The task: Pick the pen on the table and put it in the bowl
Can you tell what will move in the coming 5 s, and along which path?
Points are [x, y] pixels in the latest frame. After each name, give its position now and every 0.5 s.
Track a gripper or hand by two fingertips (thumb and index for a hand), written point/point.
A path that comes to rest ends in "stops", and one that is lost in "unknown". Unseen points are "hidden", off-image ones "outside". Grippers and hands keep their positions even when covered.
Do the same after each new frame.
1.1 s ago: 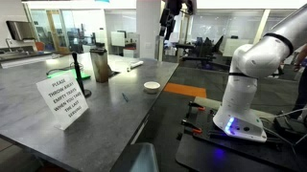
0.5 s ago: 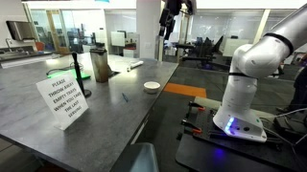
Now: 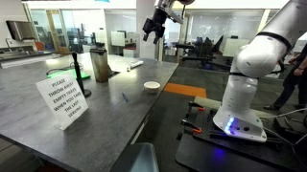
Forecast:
human hand on the left: [291, 61]/[289, 63] [278, 59]/[277, 62] [272, 51]/[271, 54] [267, 43]/[265, 45] [269, 46]/[267, 49] [265, 44]/[264, 47] outside outside outside [267, 45]/[266, 48] [270, 46]/[269, 50]
human hand on the right: [295, 72]/[296, 75] [282, 68]/[283, 71] [284, 69]/[285, 72] [288, 71]/[289, 73] outside [298, 74]/[299, 77] [281, 69]/[282, 72] [283, 72]/[284, 75] [295, 77]/[297, 81] outside outside
gripper: [154, 43]/[145, 41] [148, 63]/[136, 62] [139, 73]/[128, 74] [134, 82]/[123, 84] [132, 87]/[121, 89] [129, 90]/[119, 92] [127, 94]/[119, 95] [124, 94]/[123, 95] [122, 87]/[122, 87] [129, 80]/[126, 80] [132, 85]/[123, 86]

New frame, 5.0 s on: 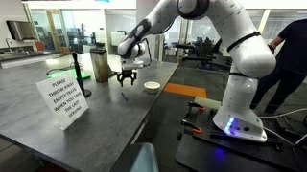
blue pen: [124, 96] [124, 96] [124, 96] [126, 92] [129, 88] [133, 83] [143, 76] [150, 79] [154, 82] [153, 82] [150, 83]
human hand on the left: [270, 46]/[269, 50] [268, 46]/[267, 49] [268, 46]/[267, 49] [268, 46]/[267, 49] [268, 46]/[267, 49] [269, 47]/[268, 50] [271, 48]/[271, 51] [273, 47]/[272, 51] [274, 47]/[274, 51] stops
gripper: [132, 85]/[123, 86] [133, 90]/[124, 92] [130, 93]/[123, 94] [127, 96]/[123, 97] [125, 94]/[124, 94] [133, 83]/[132, 83] [143, 76]/[142, 76] [151, 78]/[149, 78] [154, 81]/[153, 81] [153, 80]/[151, 80] [155, 80]/[149, 81]

